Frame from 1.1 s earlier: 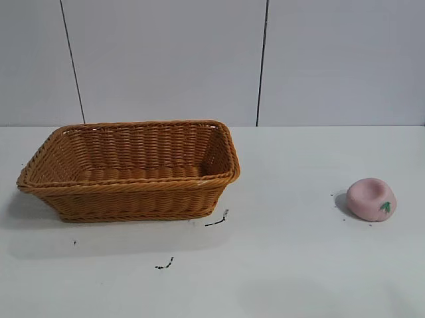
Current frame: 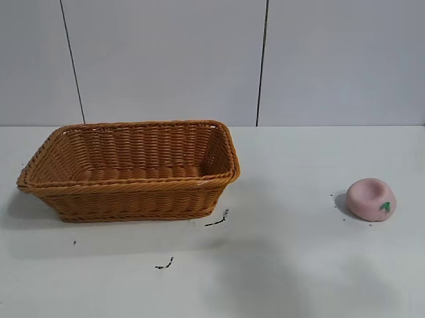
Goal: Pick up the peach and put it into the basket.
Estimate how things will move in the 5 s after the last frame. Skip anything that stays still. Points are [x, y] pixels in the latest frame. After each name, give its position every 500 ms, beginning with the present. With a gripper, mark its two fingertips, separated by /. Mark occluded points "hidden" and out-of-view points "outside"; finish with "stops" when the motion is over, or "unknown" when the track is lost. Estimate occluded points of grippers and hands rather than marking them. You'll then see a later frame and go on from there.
pink peach with green leaf: [371, 199] [371, 199] [371, 199] [371, 196] [370, 166] [359, 141] [279, 141] [200, 142] [160, 162] [160, 170] [159, 170]
black robot gripper: outside [389, 99]/[424, 100] [346, 159]/[412, 161] [336, 189]/[396, 190] [347, 163]/[387, 160] [348, 141]/[369, 133] [269, 141]/[288, 133] [191, 142]/[208, 134] [149, 165]/[168, 154] [129, 136]/[183, 123] [183, 96]/[241, 89]

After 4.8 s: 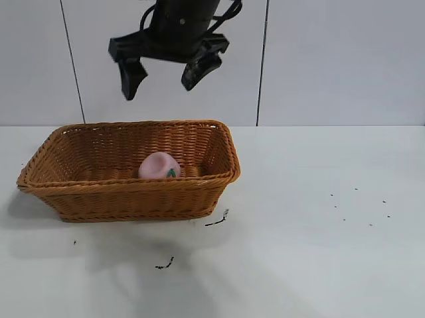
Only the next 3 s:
black robot gripper: [129, 100]/[187, 90] [241, 91]/[298, 88] [328, 81]/[386, 82] [335, 68]/[395, 70] outside outside outside

